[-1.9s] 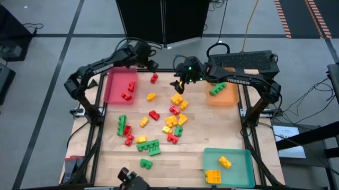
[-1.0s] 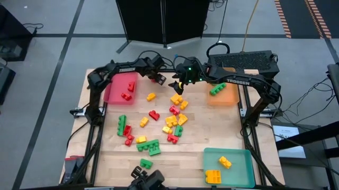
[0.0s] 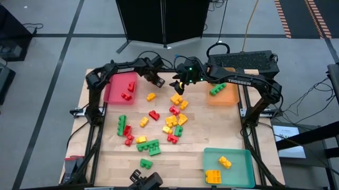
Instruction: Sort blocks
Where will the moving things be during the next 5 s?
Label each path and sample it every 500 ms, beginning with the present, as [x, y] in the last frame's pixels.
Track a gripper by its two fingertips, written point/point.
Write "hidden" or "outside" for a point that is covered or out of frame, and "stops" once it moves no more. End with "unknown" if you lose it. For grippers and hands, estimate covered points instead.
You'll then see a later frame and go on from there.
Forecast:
robot's left gripper: [153, 79]/[156, 82] [133, 68]/[136, 71] [122, 83]/[126, 84] [121, 85]/[129, 89] [123, 95]/[131, 100] [124, 111]/[131, 117] [126, 124]/[134, 129] [124, 127]/[132, 132] [127, 130]/[132, 133] [130, 124]/[134, 126] [122, 91]/[126, 93]
robot's right gripper: [169, 84]/[172, 78] [169, 84]/[172, 78] [169, 86]/[172, 80] [169, 90]/[171, 84] [168, 93]/[170, 87] stops

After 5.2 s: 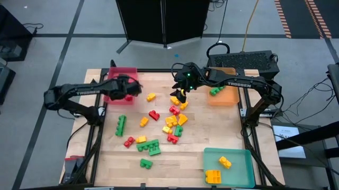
robot's left gripper: [122, 84]/[126, 85] [121, 83]/[128, 85] [127, 96]/[134, 101] [122, 124]/[130, 130] [124, 138]/[131, 145] [127, 143]/[132, 150] [128, 143]/[131, 146] [131, 126]/[135, 129] [123, 87]/[127, 89] [119, 85]/[123, 86] [116, 90]/[127, 93]

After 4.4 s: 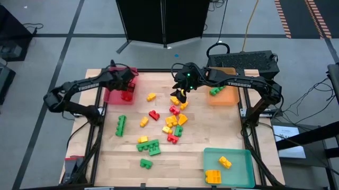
long green block: [121, 126] [121, 126] [121, 126] [121, 126] [121, 126] [124, 125] [132, 117] [142, 99] [151, 90] [159, 91] [160, 92]
robot's left gripper: [119, 85]/[123, 86] [117, 89]/[128, 92] [113, 101]/[124, 103] [116, 117]/[127, 119] [116, 125]/[126, 127] [121, 126]/[126, 127] [129, 120]/[134, 121] [143, 96]/[146, 99] [152, 84]/[155, 89] [162, 87]/[164, 93] [163, 88]/[164, 94]
robot's right gripper: [170, 94]/[172, 88] [171, 95]/[172, 88] [170, 95]/[172, 88] [170, 95]/[172, 88] [171, 95]/[173, 89] [171, 96]/[173, 89] [167, 96]/[167, 90] [173, 91]/[173, 84] [170, 91]/[167, 82] [168, 89]/[165, 80] [165, 92]/[162, 79]

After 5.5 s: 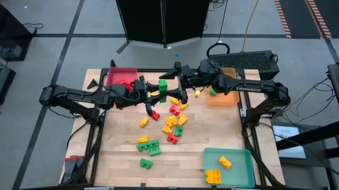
long green block: [163, 91] [165, 91] [186, 85] [207, 79] [220, 84] [218, 89] [222, 92] stops
robot's left gripper: [165, 87]/[167, 93] [167, 88]/[169, 94] [167, 86]/[169, 95] [153, 81]/[160, 90] [148, 83]/[155, 91] [147, 85]/[155, 93] [147, 86]/[154, 94] [147, 87]/[154, 95] stops
robot's right gripper: [161, 92]/[159, 78] [160, 90]/[159, 82] [160, 88]/[159, 82] [190, 56]/[195, 53] [216, 78]/[221, 77] [213, 85]/[224, 84] [182, 92]/[186, 83] [180, 118]/[180, 107] [182, 125]/[180, 114] [182, 123]/[181, 113] [180, 122]/[181, 116]

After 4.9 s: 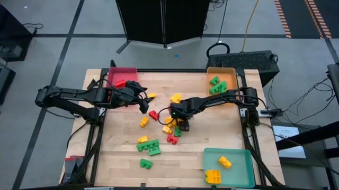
sloped yellow block: [181, 119] hidden [189, 115] [208, 135] [224, 155] [237, 175] [243, 178] stops
robot's left gripper: [147, 89]/[154, 97] [147, 90]/[154, 98] [146, 91]/[152, 100] [146, 92]/[152, 100] [146, 91]/[152, 100] [146, 91]/[152, 100] [146, 92]/[152, 100] [145, 92]/[151, 101] [143, 93]/[150, 101] [142, 92]/[148, 100] [140, 92]/[147, 101]
robot's right gripper: [180, 122]/[181, 115] [180, 120]/[181, 116] [185, 116]/[186, 112] [212, 138]/[214, 134] [230, 164]/[232, 160] [237, 179]/[241, 172] [225, 172]/[229, 164] [191, 115]/[193, 108] [186, 112]/[186, 103] [186, 111]/[183, 102] [185, 106]/[182, 97]

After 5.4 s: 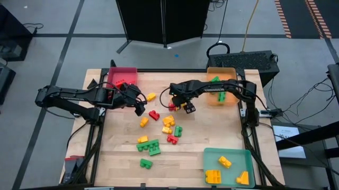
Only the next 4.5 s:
small yellow block: [181, 106] [180, 106] [183, 110] [193, 120] [205, 134] [225, 160] [234, 167] stops
robot's right gripper: [185, 105]/[181, 96] [187, 108]/[184, 100] [186, 105]/[185, 102] [186, 107]/[186, 103] [207, 139]/[208, 135] [228, 166]/[230, 162] [238, 173]/[241, 170] [235, 178]/[242, 169] [210, 148]/[219, 139] [182, 94]/[192, 87]

